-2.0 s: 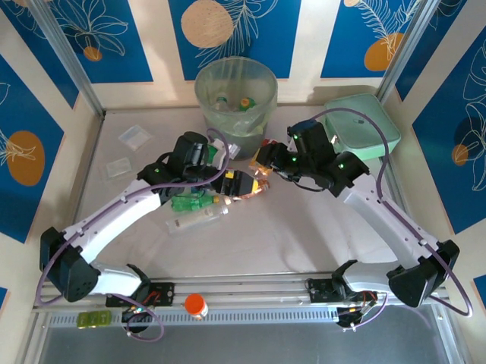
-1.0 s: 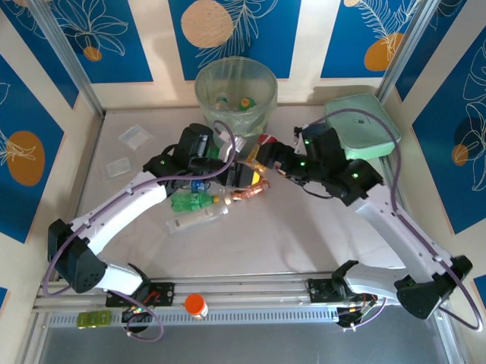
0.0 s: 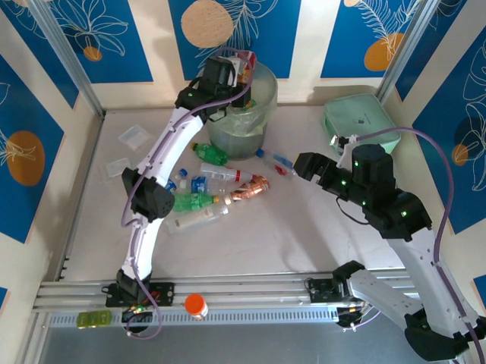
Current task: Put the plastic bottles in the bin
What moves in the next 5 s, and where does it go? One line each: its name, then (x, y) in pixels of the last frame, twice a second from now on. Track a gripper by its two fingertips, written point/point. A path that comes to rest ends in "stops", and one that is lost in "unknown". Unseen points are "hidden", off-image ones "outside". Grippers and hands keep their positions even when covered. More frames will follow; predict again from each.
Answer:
bottle with red and yellow label: (242, 74) (241, 82) (237, 101) stops
robot's left gripper: (238, 92)/(246, 92) (230, 95)/(243, 96) (226, 89)/(244, 90) (207, 89)/(227, 89) (185, 173)/(202, 169) (177, 189)/(195, 186) (171, 189)/(190, 190) (177, 190)/(195, 194) (180, 191)/(198, 195) stops
robot's right gripper: (298, 160)/(319, 169) (298, 166)/(319, 175) (300, 163)/(322, 172) (291, 164)/(312, 171) (276, 172)/(293, 185) (284, 162)/(295, 181) (268, 145)/(291, 151) (278, 161)/(301, 163) (271, 163)/(291, 163) (273, 173)/(291, 170) (277, 177)/(289, 174)

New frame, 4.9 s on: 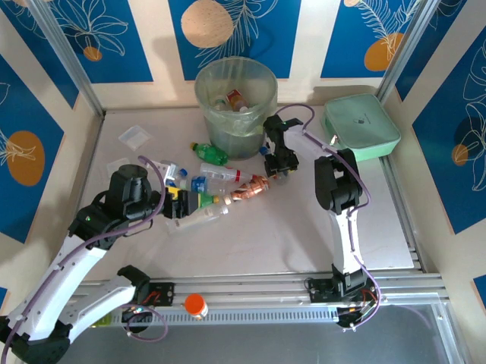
blue-capped bottle with blue and red label: (275, 165) (279, 160) (264, 159) (251, 165) (246, 169) (247, 169) (241, 135) (233, 93) (226, 83) (227, 93) (236, 108)
robot's left gripper: (180, 191)/(198, 196) (185, 190)/(202, 194) (202, 179)/(218, 181) (230, 159)/(238, 164) (246, 158)/(248, 163) (251, 158)/(251, 162) (248, 144)/(250, 147) (231, 80)/(240, 76) (218, 73)/(228, 66) (212, 88)/(224, 79) (211, 90)/(227, 78)
robot's right gripper: (275, 175)/(288, 172) (282, 175)/(294, 174) (264, 175)/(273, 174) (248, 183)/(251, 181) (245, 186)/(246, 183) (244, 187)/(246, 184) (251, 184)/(257, 176) (286, 171)/(303, 163) (286, 179)/(306, 173) (286, 183)/(307, 178) (286, 183)/(307, 177)

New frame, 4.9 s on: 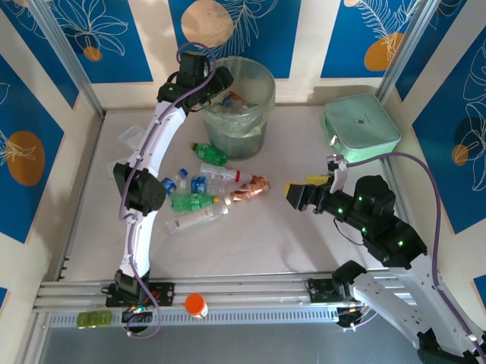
robot's left gripper: (211, 90)/(227, 78) (201, 73)/(221, 63) (167, 143)/(191, 129) (154, 194)/(178, 180) (153, 201)/(177, 188) (152, 203)/(177, 191) (168, 199)/(192, 194) (205, 202)/(226, 212) (232, 201)/(247, 209) (245, 205)/(255, 210) (247, 205)/(252, 208)
robot's right gripper: (286, 183)/(307, 177) (284, 182)/(305, 177) (268, 184)/(292, 187) (265, 186)/(283, 203) (260, 187)/(273, 208) (264, 190)/(272, 206) (270, 188)/(277, 200) (263, 174)/(274, 184) (257, 176)/(267, 185) (258, 176)/(267, 185) (257, 172)/(271, 186)

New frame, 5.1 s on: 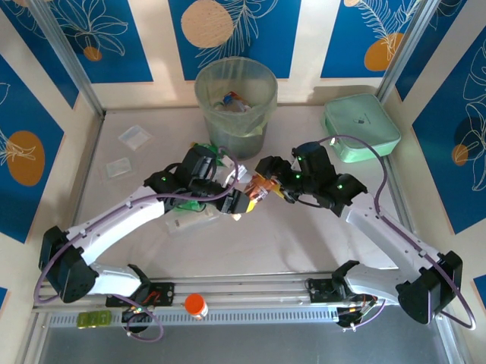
brown coffee bottle: (253, 194) (253, 127) (246, 70) (244, 79) (251, 93) stops
robot's left gripper: (247, 203)/(252, 207) (246, 141)/(253, 143) (240, 86)/(249, 86) (237, 90)/(245, 91) (238, 95)/(255, 94) (238, 91)/(256, 89) (209, 86)/(230, 85) (184, 152)/(204, 149) (169, 198)/(191, 194) (169, 203)/(194, 194) (175, 211)/(199, 202)
robot's right gripper: (258, 170)/(274, 186) (302, 154)/(316, 171) (309, 164)/(326, 180) (312, 168)/(331, 184) (313, 170)/(332, 185) (313, 170)/(332, 185) (295, 172)/(314, 181) (266, 182)/(283, 190) (242, 188)/(260, 193) (237, 193)/(255, 196) (246, 192)/(263, 195)

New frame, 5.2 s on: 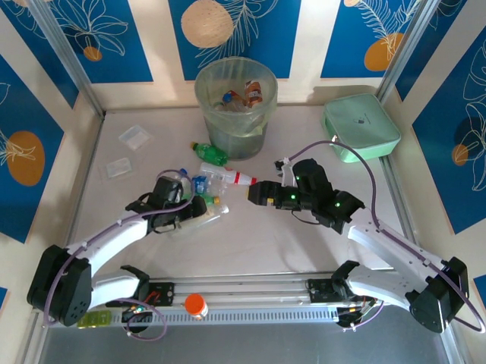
large clear bottle with white cap: (198, 220) (200, 224) (201, 228) (203, 228) (220, 215) (242, 199) (244, 197) (243, 199) (251, 160) (251, 80) (235, 80)
green bottle with yellow cap: (194, 202) (192, 202) (191, 202) (191, 204) (191, 209) (191, 215) (191, 217) (191, 217) (191, 214) stops
robot's left gripper: (177, 214)/(201, 207) (188, 230)/(211, 227) (186, 236)/(209, 242) (194, 235)/(207, 240) (212, 219)/(223, 225) (236, 209)/(241, 216) (240, 207)/(242, 214) (239, 204)/(243, 216) (187, 177)/(209, 187) (162, 179)/(190, 189) (159, 182)/(187, 192)
robot's right gripper: (248, 192)/(265, 194) (249, 194)/(265, 195) (249, 197)/(266, 197) (251, 199)/(268, 200) (251, 196)/(267, 193) (247, 192)/(255, 180) (242, 198)/(239, 186) (240, 198)/(238, 190) (247, 159)/(252, 154) (248, 75)/(256, 81) (230, 64)/(239, 71)

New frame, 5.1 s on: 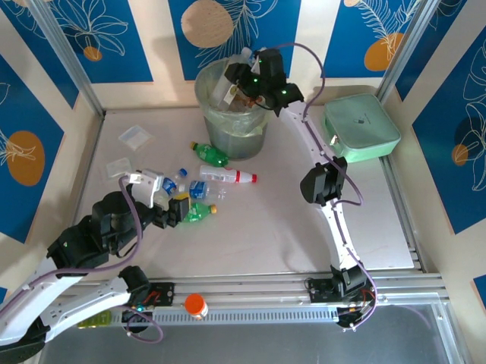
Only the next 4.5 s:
large clear bottle with white cap: (231, 81) (227, 89) stops
robot's left gripper: (159, 182)/(187, 193) (158, 182)/(187, 193) (159, 182)/(188, 191) (157, 184)/(187, 192) (157, 185)/(187, 192) (160, 187)/(190, 192) (159, 203)/(184, 188) (162, 225)/(176, 199) (171, 227)/(182, 202) (175, 229)/(181, 214)
robot's right gripper: (226, 73)/(235, 80) (220, 82)/(235, 93) (229, 77)/(242, 87) (228, 66)/(235, 70) (227, 82)/(232, 86) (234, 61)/(241, 65) (256, 111)/(270, 114) (271, 164)/(285, 163) (269, 178)/(282, 176) (265, 181)/(278, 178)

